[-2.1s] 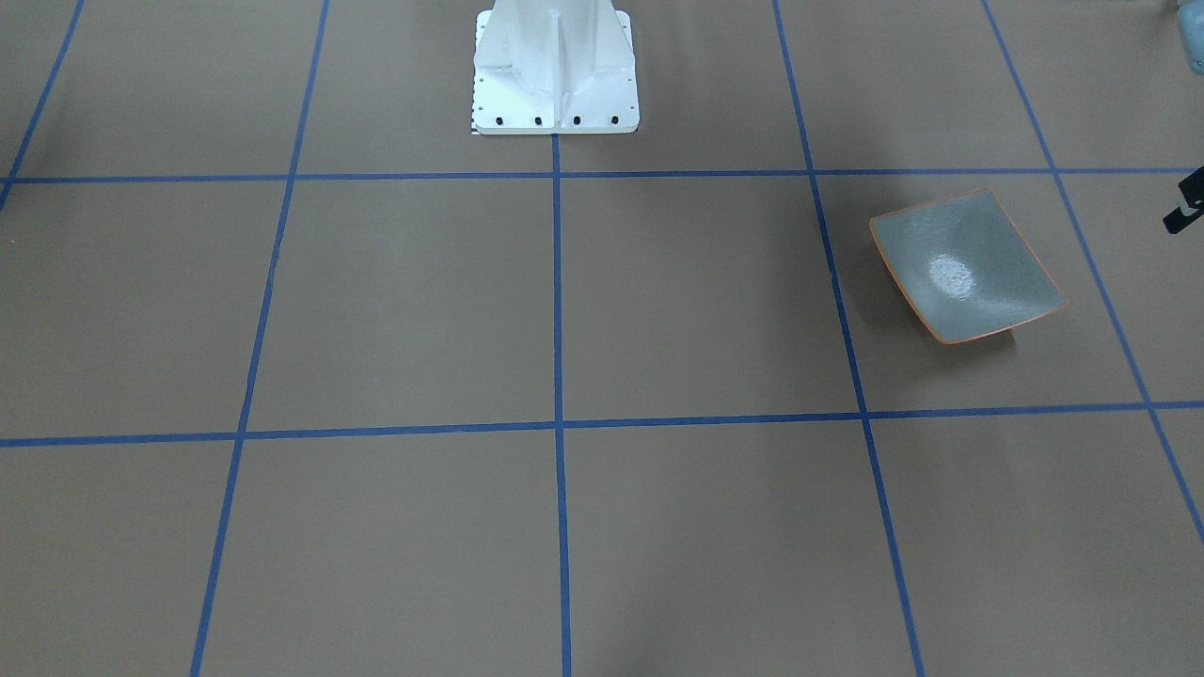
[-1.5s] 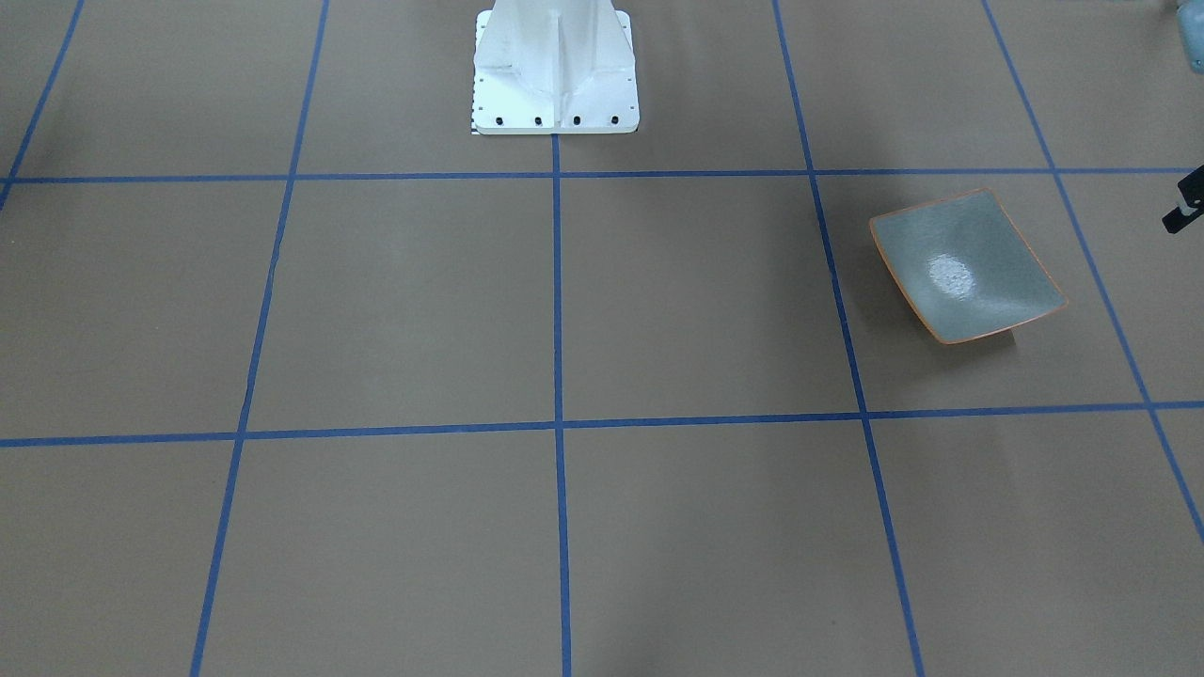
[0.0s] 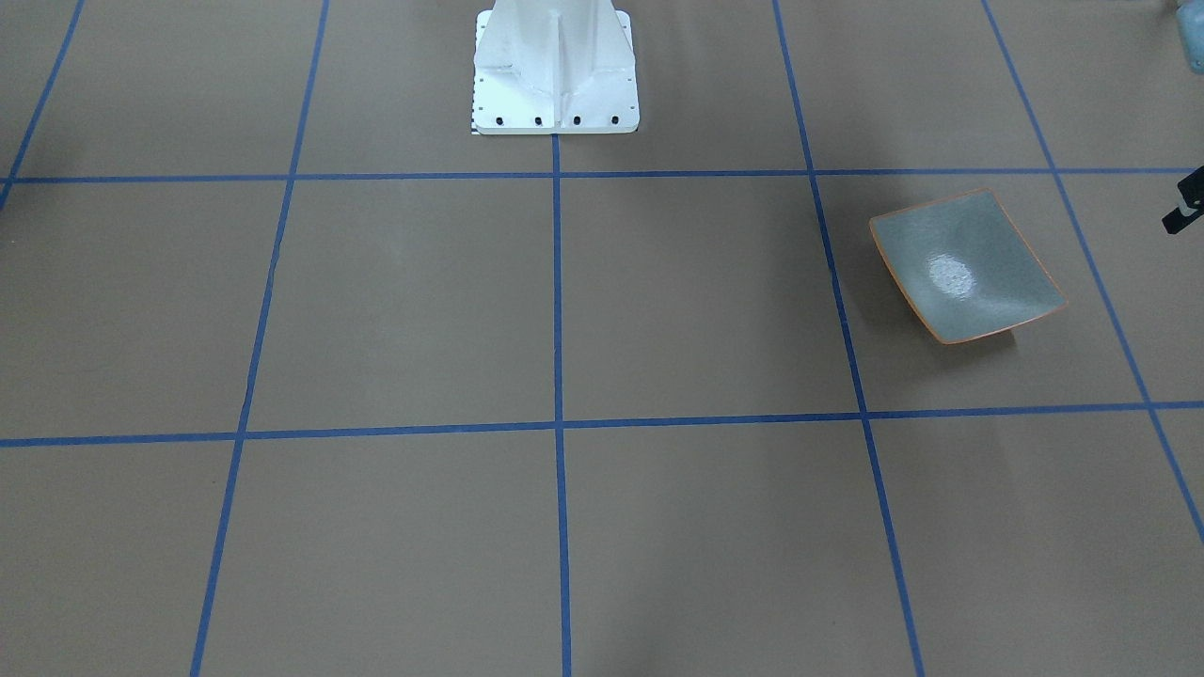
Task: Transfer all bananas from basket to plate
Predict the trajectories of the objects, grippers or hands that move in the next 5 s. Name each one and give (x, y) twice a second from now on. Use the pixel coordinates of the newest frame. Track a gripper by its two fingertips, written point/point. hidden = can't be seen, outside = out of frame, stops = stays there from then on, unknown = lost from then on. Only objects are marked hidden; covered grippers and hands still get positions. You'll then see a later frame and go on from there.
yellow banana: hidden hidden hidden hidden (283, 423) (471, 359) (533, 319) (596, 279) (639, 253) stops
robot's left gripper: outside/(1168, 228) outside/(1162, 230) (1178, 262)/(1112, 253) (1081, 298)/(1020, 295) (978, 310)/(920, 306) (876, 314)/(822, 305) (755, 296)/(695, 282) (711, 283)/(649, 263) (684, 273)/(624, 254) (670, 264)/(614, 248) (646, 260)/(623, 254)
robot's right gripper: outside outside outside outside (322, 377)/(295, 379) (521, 304)/(496, 311) (603, 245)/(579, 256) (630, 209)/(607, 224) (655, 198)/(632, 214) (658, 202)/(634, 219) (664, 183)/(622, 215)

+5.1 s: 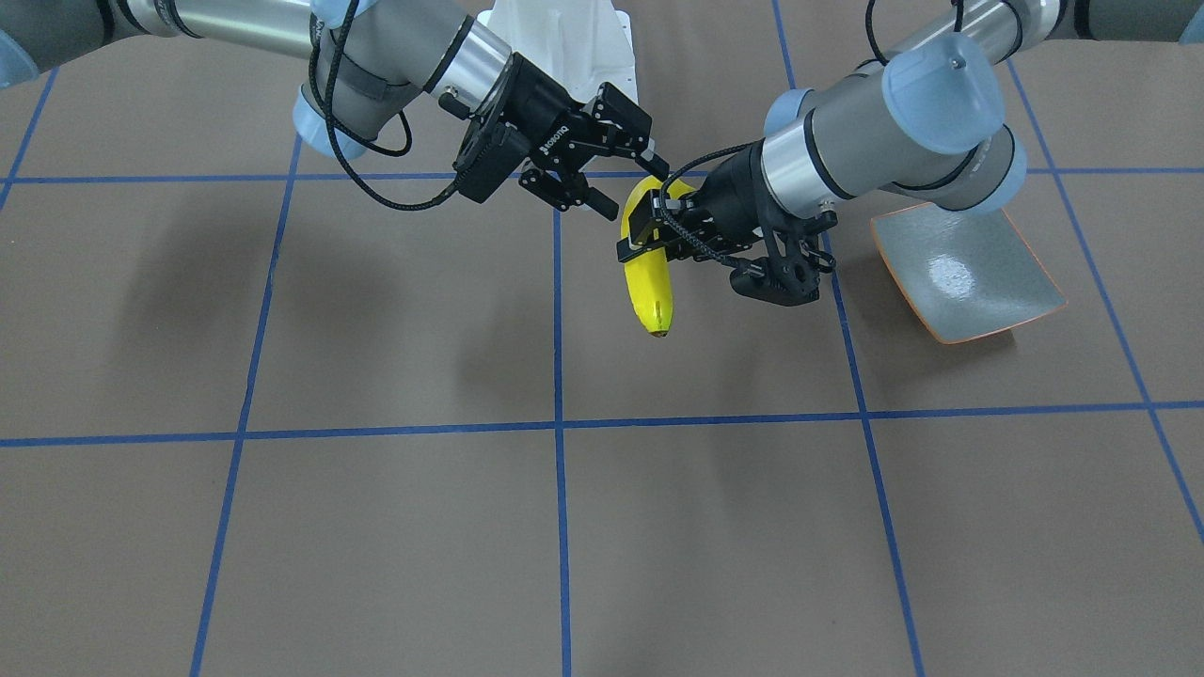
yellow banana: (647, 258) (709, 249) (801, 256) (911, 272) (981, 278) (1001, 272) (1000, 267) (982, 265) (971, 265) stops
robot's left gripper: (646, 260)/(623, 254) (684, 252)/(662, 247) (830, 266)/(813, 267) (928, 275)/(912, 279) (996, 289)/(975, 295) (1014, 281)/(992, 288) (1010, 276)/(988, 284) (1001, 270)/(968, 283) (1005, 264)/(947, 283) (1006, 259)/(944, 268) (1012, 260)/(949, 264)
robot's right gripper: (662, 175)/(615, 212) (572, 157)/(525, 200) (436, 241)/(390, 266) (272, 307)/(221, 324) (216, 332)/(163, 346) (214, 333)/(160, 346) (213, 334)/(160, 346) (215, 334)/(162, 346) (217, 333)/(165, 346) (96, 347)/(43, 359) outside

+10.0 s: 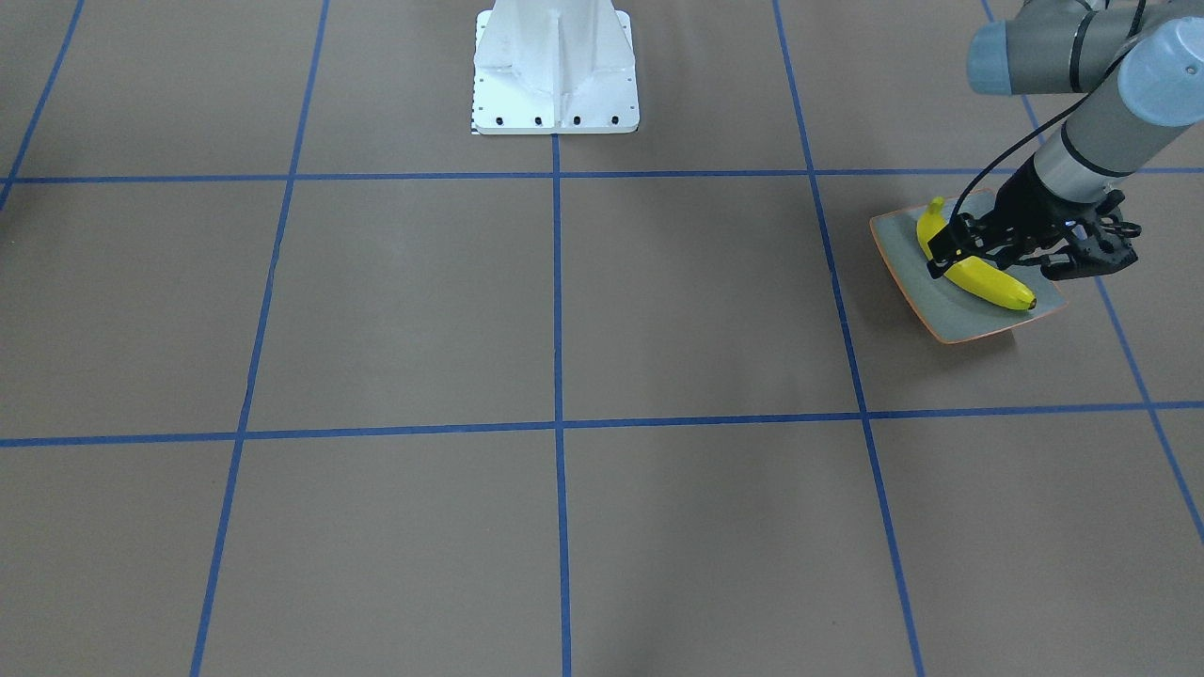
yellow banana: hidden hidden hidden hidden hidden hidden hidden (395, 357) (465, 339) (548, 310) (591, 287)
robot's left gripper: (995, 265)/(933, 272) (991, 266)/(929, 274) (984, 270)/(923, 277) (980, 272)/(919, 279) (970, 276)/(908, 284) (943, 291)/(880, 296) (823, 314)/(763, 304) (730, 306)/(671, 281) (689, 283)/(632, 249) (658, 264)/(608, 218) (635, 253)/(587, 203)
robot's right gripper: outside outside outside outside outside outside (186, 374)/(151, 380) (344, 370)/(313, 377) (486, 348)/(456, 354) (570, 310)/(543, 316) (605, 294)/(576, 300)

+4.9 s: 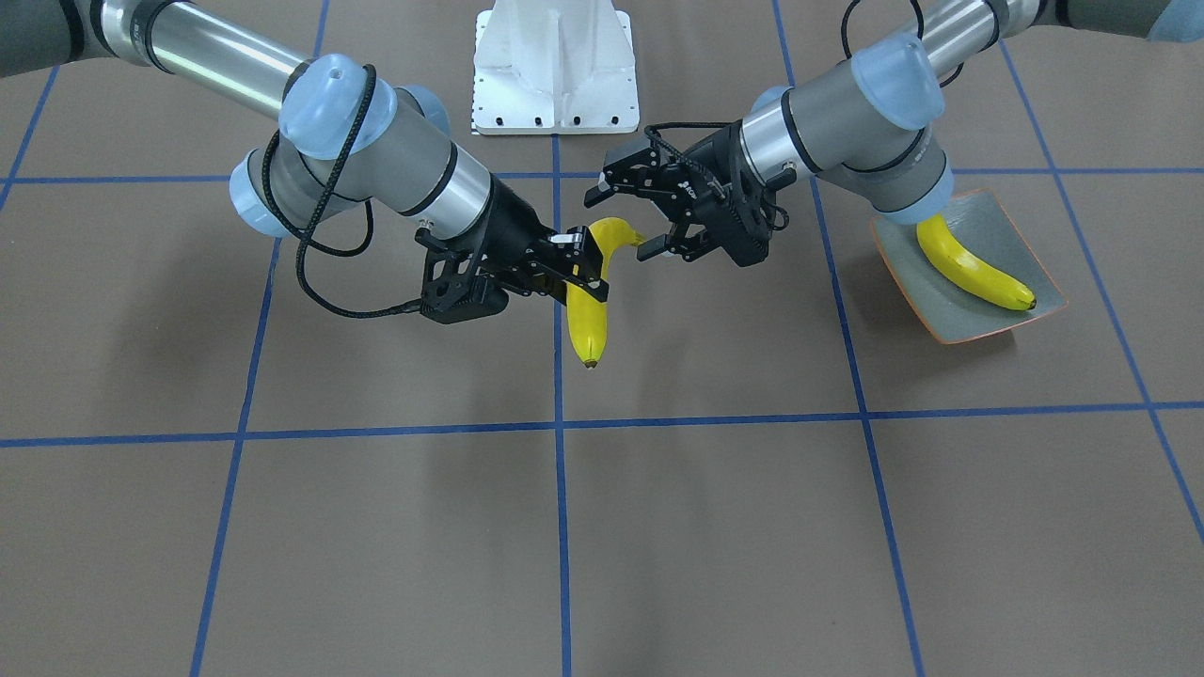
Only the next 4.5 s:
yellow banana: (591, 288) (597, 281) (603, 274) (605, 274) (612, 275) (654, 277) (722, 280) (874, 289) (935, 287) (984, 271)
robot's left gripper: (637, 253)/(589, 203) (630, 257)/(582, 209) (629, 259)/(582, 213) (624, 259)/(583, 219) (612, 252)/(590, 231) (619, 250)/(597, 228) (715, 256)/(694, 243) (862, 273)/(843, 271) (928, 276)/(909, 283) (969, 266)/(949, 277)
robot's right gripper: (602, 294)/(574, 300) (613, 287)/(584, 293) (615, 279)/(586, 286) (617, 272)/(588, 279) (618, 270)/(588, 278) (613, 258)/(551, 276) (516, 278)/(459, 292) (461, 317)/(406, 324) (449, 334)/(396, 338) (457, 337)/(404, 340)

